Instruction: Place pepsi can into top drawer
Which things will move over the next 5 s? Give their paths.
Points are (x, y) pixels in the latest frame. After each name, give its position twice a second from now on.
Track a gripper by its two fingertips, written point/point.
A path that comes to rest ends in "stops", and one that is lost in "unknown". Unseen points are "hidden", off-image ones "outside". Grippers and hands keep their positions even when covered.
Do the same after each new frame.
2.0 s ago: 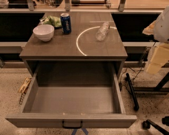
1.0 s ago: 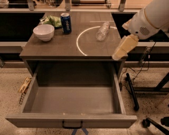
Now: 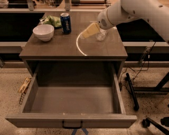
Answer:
blue pepsi can: (66, 24) (66, 24) (66, 24) (66, 24) (66, 24) (65, 24) (64, 23) (67, 23) (77, 23) (87, 23) (93, 26)
robot gripper with yellow fingers: (81, 37)/(98, 18) (77, 37)/(93, 18) (71, 34)/(86, 17) (65, 32)/(79, 16) (60, 30)/(73, 16) (56, 28)/(67, 16) (55, 24)/(61, 18) (59, 23)/(64, 17) (69, 23)/(74, 16) (79, 23)/(84, 16) (85, 26)/(90, 18)

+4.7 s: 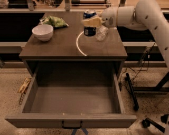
blue pepsi can: (90, 23) (94, 28) (94, 34) (91, 43) (87, 58) (87, 67) (83, 76) (77, 83) (71, 85) (66, 87) (64, 88)
robot gripper with yellow fingers: (83, 23)/(87, 15) (87, 28)/(92, 19) (86, 34)/(91, 24) (83, 43)/(88, 32) (79, 59)/(84, 46) (78, 68)/(84, 56) (74, 77)/(80, 65) (69, 85)/(74, 73) (63, 88)/(69, 76) (59, 90)/(64, 78) (57, 91)/(62, 79)

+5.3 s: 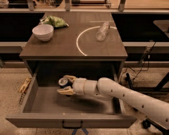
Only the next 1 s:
robot gripper with yellow fingers: (57, 91)/(64, 76) (64, 95)/(75, 70) (75, 91)/(83, 69)

